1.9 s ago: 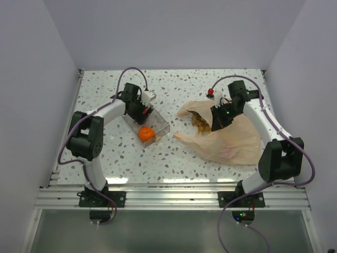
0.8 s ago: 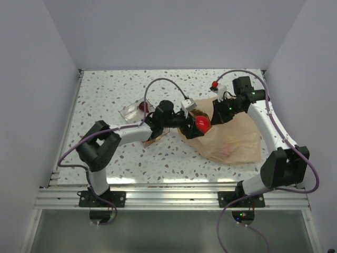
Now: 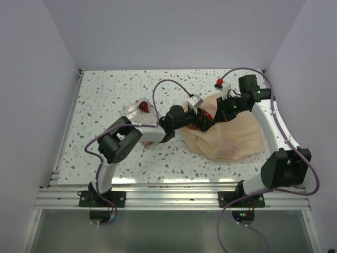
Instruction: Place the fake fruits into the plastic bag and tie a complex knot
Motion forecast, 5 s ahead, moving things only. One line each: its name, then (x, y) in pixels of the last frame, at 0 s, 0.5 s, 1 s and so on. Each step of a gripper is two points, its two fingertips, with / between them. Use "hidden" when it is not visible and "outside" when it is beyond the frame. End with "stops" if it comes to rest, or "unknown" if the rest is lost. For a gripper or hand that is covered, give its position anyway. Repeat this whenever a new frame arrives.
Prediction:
red apple: (206, 118) (196, 138) (198, 140) (199, 140) (200, 140) (203, 136) (206, 127) (206, 117) (213, 123) hidden hidden
robot's left gripper: (207, 113)/(216, 122) (194, 115)/(203, 130) (167, 121)/(173, 136) (175, 118)/(180, 131) (196, 130)/(197, 147) (199, 134)/(200, 148) (205, 119)/(208, 133) (204, 104)/(212, 116) (198, 108)/(206, 125) (162, 112)/(169, 126) (143, 126)/(150, 140)
robot's right gripper: (214, 121)/(214, 121) (216, 120)/(216, 120) (216, 124)/(216, 124) (216, 134)/(216, 134) (216, 131)/(216, 131) (216, 127)/(216, 127) (215, 122)/(215, 122) (215, 120)/(215, 120) (214, 121)/(214, 121) (214, 123)/(214, 123) (215, 128)/(215, 128)

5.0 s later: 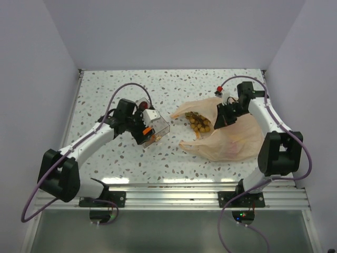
orange: (146, 134) (147, 134) (150, 128) (179, 124) (204, 123) (207, 115) hidden hidden hidden hidden hidden
robot's left gripper: (143, 125)/(150, 139) (145, 126)/(146, 140) (148, 121)/(149, 135) (168, 98)/(170, 114) (200, 116)/(203, 130) (210, 103)/(217, 117) (191, 112)/(198, 129) (137, 95)/(146, 103) (134, 103)/(145, 109) (135, 99)/(147, 104) (137, 97)/(148, 99)
robot's right gripper: (215, 128)/(215, 128) (215, 128)/(215, 128) (215, 128)/(215, 128) (215, 125)/(215, 125) (215, 120)/(215, 120) (215, 120)/(215, 120) (215, 121)/(215, 121) (214, 123)/(214, 123) stops

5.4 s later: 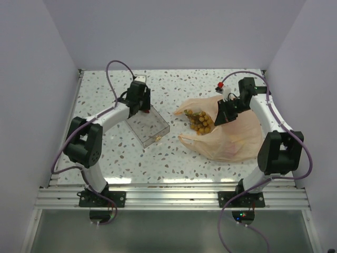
dark red fig: (144, 108) hidden hidden hidden (190, 110) (207, 116) hidden (214, 124) (214, 124) hidden hidden
clear plastic box: (145, 122) (145, 122) (146, 121) (146, 121) (146, 121) (146, 121) (146, 121) (146, 121) (143, 121) (114, 118) (108, 117)
robot's left gripper: (137, 104)/(147, 104) (137, 106)/(148, 106) (139, 106)/(149, 106) (140, 105)/(149, 105) (182, 103)/(189, 108) (204, 112)/(211, 117) (198, 108)/(211, 118) (168, 99)/(177, 115) (170, 115)/(173, 128) (136, 114)/(138, 126) (146, 94)/(153, 108)
robot's right gripper: (215, 124)/(215, 124) (215, 124)/(215, 124) (215, 125)/(215, 125) (215, 125)/(215, 125) (215, 123)/(215, 123) (214, 121)/(214, 121) (214, 121)/(214, 121) (215, 121)/(215, 121) (215, 123)/(215, 123) (215, 123)/(215, 123) (211, 122)/(220, 117)

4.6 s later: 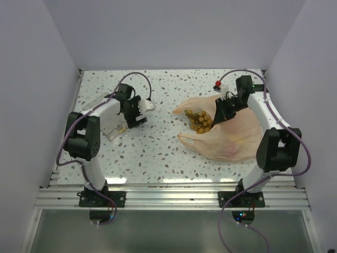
red apple: hidden hidden hidden hidden hidden hidden hidden hidden (195, 113) (191, 114) (183, 115)
bunch of yellow-brown longans: (199, 121) (199, 122) (199, 122) (198, 121) (196, 121) (195, 121) (184, 116) (171, 111) (187, 115) (199, 112) (193, 113)
peach plastic bag with banana prints: (223, 129) (223, 129) (221, 128) (220, 128) (219, 130) (218, 131) (202, 128) (184, 125) (187, 122) (191, 117) (185, 118)
robot's left gripper: (134, 111)/(138, 126) (149, 95)/(157, 107) (142, 90)/(152, 99) (142, 94)/(152, 101) (165, 108)/(171, 116) (171, 108)/(177, 116) (170, 100)/(170, 100) (156, 57)/(156, 57) (156, 80)/(156, 80) (143, 72)/(143, 72) (137, 81)/(149, 90)
robot's right gripper: (213, 123)/(214, 123) (210, 119)/(221, 111) (185, 141)/(190, 124) (181, 157)/(183, 141) (183, 148)/(183, 148) (183, 150)/(183, 150) (192, 130)/(192, 130) (221, 113)/(221, 113) (212, 116)/(212, 116) (229, 104)/(229, 104) (211, 102)/(211, 102)

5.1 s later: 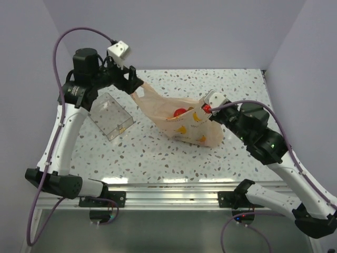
red apple: (181, 115) hidden hidden (181, 122) (182, 121) (183, 119) (185, 117) hidden hidden hidden hidden
bunch of yellow-brown longans: (191, 113) hidden hidden (188, 123) hidden hidden (196, 117) hidden hidden hidden hidden
peach plastic bag with banana prints: (183, 119) (180, 125) (178, 131) (179, 129) (184, 125) (186, 121) (187, 119) (189, 122) (193, 124) (196, 127) (196, 131)
robot's left gripper: (131, 71)/(144, 82) (180, 96)/(179, 115) (196, 118)/(193, 128) (199, 115)/(199, 115) (208, 101)/(208, 101) (203, 86)/(206, 93) (131, 64)/(137, 78) (138, 72)/(140, 93) (170, 93)/(163, 113) (189, 121)/(175, 139) (196, 145)/(178, 159)
robot's right gripper: (210, 99)/(210, 99) (197, 115)/(197, 115) (195, 120)/(195, 120) (200, 134)/(209, 114) (189, 122)/(202, 105) (197, 104)/(197, 104) (205, 108)/(205, 108) (204, 106)/(204, 106) (202, 98)/(202, 98) (199, 98)/(199, 98) (200, 108)/(200, 108)

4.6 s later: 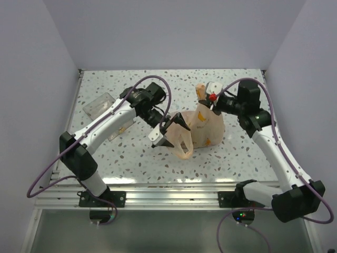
peach plastic bag with banana prints: (196, 128) (196, 132) (195, 134) (190, 123) (186, 125) (185, 131) (183, 134) (182, 134) (183, 133) (185, 138) (185, 137)
robot's left gripper: (190, 130)/(175, 146) (197, 144)/(179, 157) (191, 155)/(184, 159) (175, 113)/(175, 113) (155, 77)/(155, 77) (156, 94)/(156, 94) (161, 103)/(161, 103) (164, 104)/(164, 104) (174, 84)/(174, 84) (185, 116)/(185, 116) (180, 112)/(180, 112)
robot's right gripper: (199, 100)/(199, 100) (200, 110)/(200, 110) (201, 116)/(201, 116) (210, 110)/(210, 110) (213, 104)/(213, 104) (202, 124)/(202, 124) (196, 152)/(196, 152) (196, 154)/(196, 154) (190, 132)/(190, 132) stops

